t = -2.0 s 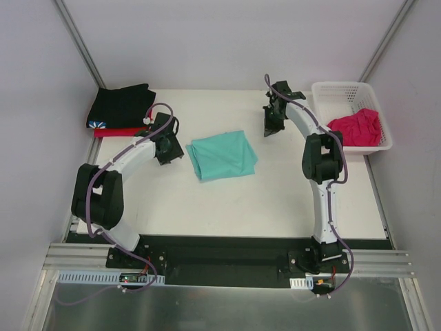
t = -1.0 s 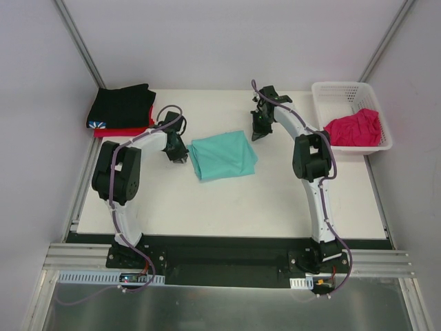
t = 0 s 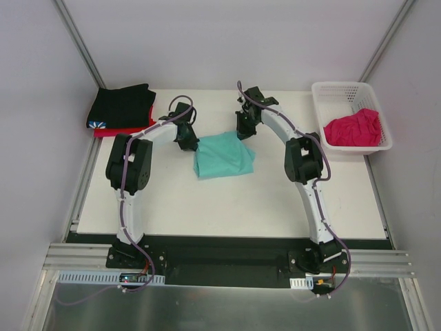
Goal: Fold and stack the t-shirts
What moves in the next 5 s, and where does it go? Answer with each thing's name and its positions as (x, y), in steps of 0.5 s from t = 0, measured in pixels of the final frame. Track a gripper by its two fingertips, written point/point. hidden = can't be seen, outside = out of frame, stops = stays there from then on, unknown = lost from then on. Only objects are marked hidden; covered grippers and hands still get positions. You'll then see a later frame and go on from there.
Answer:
teal t-shirt: (223, 156) (220, 159) (221, 161) (221, 161) (221, 161) (221, 161) (221, 161) (221, 161) (219, 161) (217, 164) (216, 164)
robot's left gripper: (195, 150)/(196, 149) (194, 155)/(194, 154) (189, 147)/(190, 147) (193, 154)/(194, 154) (194, 154)/(195, 154) (190, 156)/(196, 154) (194, 152)/(195, 152) (194, 153)/(194, 153) (189, 145)/(190, 145) (184, 162)/(185, 162) (185, 160)/(185, 160)
robot's right gripper: (236, 141)/(236, 141) (234, 145)/(234, 145) (242, 141)/(247, 141) (243, 141)/(247, 141) (243, 146)/(248, 146) (243, 146)/(248, 146) (247, 147)/(251, 148) (249, 149)/(251, 149) (249, 148)/(251, 149) (246, 152)/(249, 152) (233, 137)/(233, 137)

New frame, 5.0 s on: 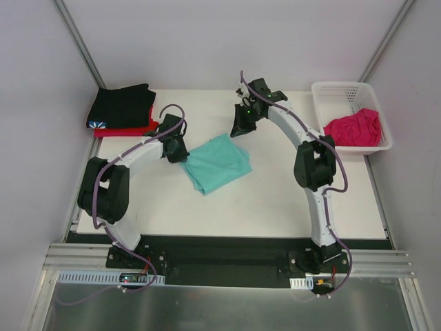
robot's left gripper: (185, 160)/(185, 160) (184, 161)/(185, 161) (181, 167)/(182, 167) (181, 168)/(181, 168) (180, 159)/(181, 159) (186, 145)/(186, 145) (194, 153)/(194, 153) (191, 164)/(192, 164) stops
robot's right gripper: (231, 137)/(231, 137) (218, 147)/(218, 147) (227, 144)/(227, 144) (226, 143)/(229, 144) (234, 137)/(240, 138) (228, 163)/(228, 163) (235, 160)/(235, 160) (236, 160)/(236, 160) (213, 174)/(213, 174) (208, 186)/(208, 186) (212, 198)/(212, 198)

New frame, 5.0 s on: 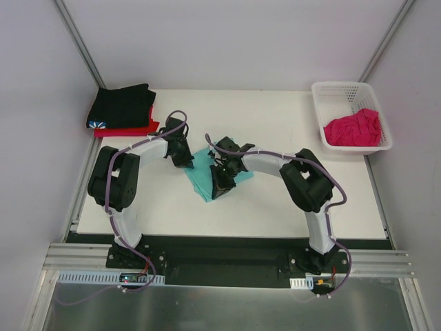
black t-shirt: (121, 107) (121, 107) (121, 107) (121, 107) (121, 107) (121, 107) (121, 107) (121, 107) (122, 108) (128, 117) (139, 135)
folded red t-shirt: (123, 119) (123, 119) (123, 119) (123, 119) (123, 119) (123, 119) (123, 119) (123, 119) (124, 120) (129, 130) (138, 147)
robot's left gripper: (192, 166)/(192, 166) (192, 166)/(192, 165) (192, 165)/(192, 165) (192, 162)/(193, 161) (173, 145)/(179, 142) (154, 123)/(160, 119) (128, 101)/(133, 96) (118, 99)/(123, 92) (123, 111)/(126, 104) (126, 122)/(128, 116) (134, 141)/(137, 135)
robot's right gripper: (213, 198)/(213, 198) (215, 164)/(215, 164) (229, 175)/(229, 175) (231, 170)/(231, 170) (216, 157)/(217, 157) (213, 173)/(214, 173) (215, 180)/(217, 180) (218, 182)/(219, 182) stops

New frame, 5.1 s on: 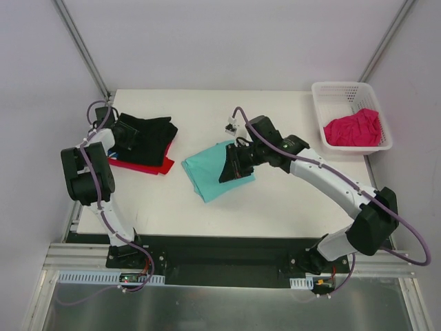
teal t-shirt: (218, 171) (228, 173) (244, 179) (252, 183) (252, 183) (252, 183) (252, 182) (252, 181) (252, 181) (257, 181) (269, 179)
black t-shirt: (143, 140) (176, 139) (193, 144) (198, 150) (197, 150) (197, 150) (196, 150) (196, 150) (197, 151) (199, 153) (202, 157)
folded red t-shirt: (141, 152) (171, 153) (188, 158) (193, 164) (193, 164) (192, 164) (192, 164) (192, 164) (193, 165) (197, 167) (202, 169)
robot's left gripper: (140, 143)/(143, 137) (178, 141)/(182, 136) (195, 145)/(198, 140) (192, 146)/(199, 139) (166, 109)/(184, 99) (155, 138)/(175, 129) (150, 145)/(170, 136) (148, 147)/(148, 146) (155, 158)/(155, 157) (164, 166)/(165, 166) (165, 169)/(166, 169)
robot's right gripper: (220, 181)/(221, 181) (226, 184)/(228, 184) (230, 187)/(231, 186) (232, 188)/(233, 187) (230, 171)/(232, 171) (251, 151)/(253, 151) (247, 151)/(250, 151) (245, 150)/(248, 150) (242, 154)/(243, 154) (232, 151)/(234, 151) (231, 149)/(233, 149)

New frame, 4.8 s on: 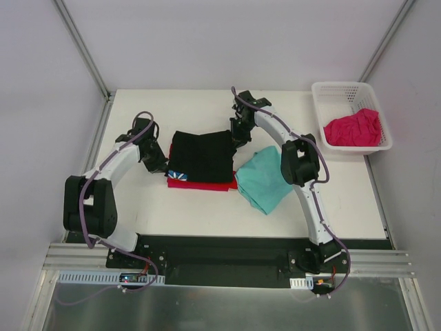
teal t-shirt: (269, 179) (269, 179) (269, 179) (269, 179) (269, 179) (269, 179) (269, 180) (267, 186) (273, 188) (278, 188) (279, 187)
robot's left gripper: (167, 171)/(167, 170) (164, 169)/(171, 164) (181, 160)/(198, 155) (216, 174)/(234, 172) (237, 190)/(254, 189) (255, 169)/(258, 168) (251, 173)/(252, 173) (249, 171)/(250, 171) (242, 167)/(242, 167) (239, 170)/(239, 170) (252, 184)/(252, 184)
robot's right gripper: (231, 149)/(232, 150) (239, 146)/(247, 147) (277, 136)/(289, 139) (277, 150)/(289, 152) (292, 152)/(302, 157) (288, 166)/(288, 166) (287, 178)/(287, 178) (279, 194)/(279, 194) (287, 197)/(287, 197) (294, 187)/(294, 187) (286, 161)/(286, 161)

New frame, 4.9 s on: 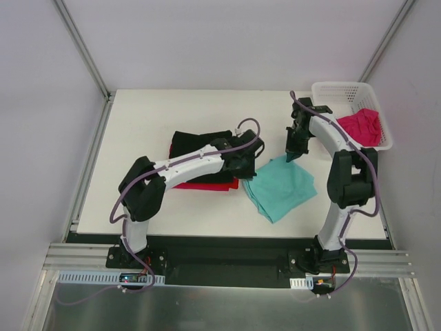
teal t-shirt: (278, 188) (282, 185) (287, 180) (289, 177) stops
robot's left gripper: (250, 178)/(251, 178) (246, 193)/(247, 193) (244, 197)/(247, 197) (248, 195)/(256, 194) (254, 191)/(266, 188) (255, 188)/(266, 185) (261, 185)/(271, 182) (261, 186)/(270, 183) (259, 187)/(269, 184) (258, 188)/(268, 185) (255, 189)/(265, 186)
robot's right gripper: (288, 161)/(288, 161) (286, 162)/(286, 162) (294, 157)/(299, 158) (303, 147)/(309, 149) (304, 158)/(309, 159) (310, 159)/(315, 161) (317, 161)/(322, 163) (317, 169)/(325, 175) (326, 160)/(335, 170) (321, 161)/(330, 171) (317, 165)/(326, 174)

